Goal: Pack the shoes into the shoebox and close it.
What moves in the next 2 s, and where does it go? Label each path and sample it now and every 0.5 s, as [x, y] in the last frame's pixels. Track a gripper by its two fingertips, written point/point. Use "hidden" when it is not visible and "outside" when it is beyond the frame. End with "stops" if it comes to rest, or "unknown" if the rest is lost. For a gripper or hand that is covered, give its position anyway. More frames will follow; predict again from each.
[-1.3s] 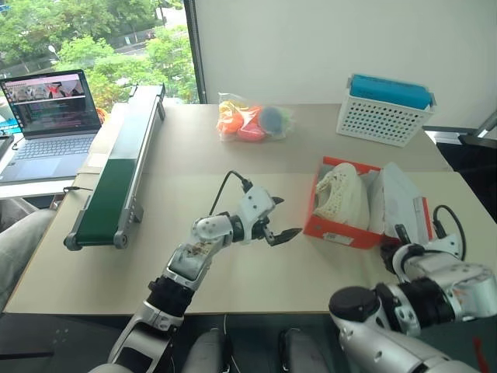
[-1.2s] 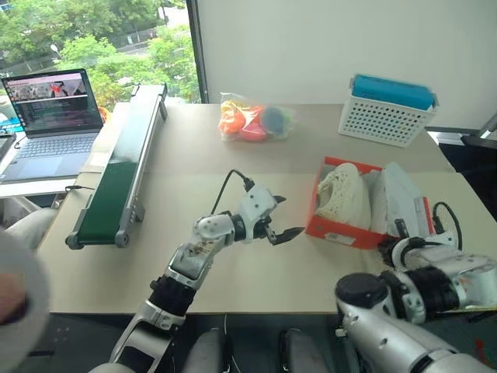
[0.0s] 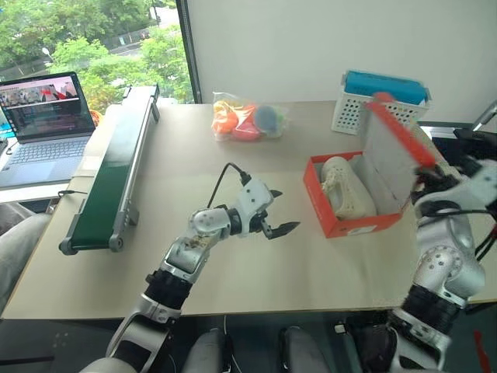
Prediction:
red shoebox with hinged lid: [367, 178] [356, 186] [354, 190] [355, 192] [355, 194]
left gripper: [283, 194]/[301, 222] [283, 192]/[301, 221] [275, 191]/[295, 215] [256, 191]/[279, 202] [238, 190]/[263, 189]
right gripper: [415, 169]/[414, 174] [359, 181]/[356, 188] [341, 184]/[339, 192] [348, 185]/[345, 192] [355, 186]/[352, 192]

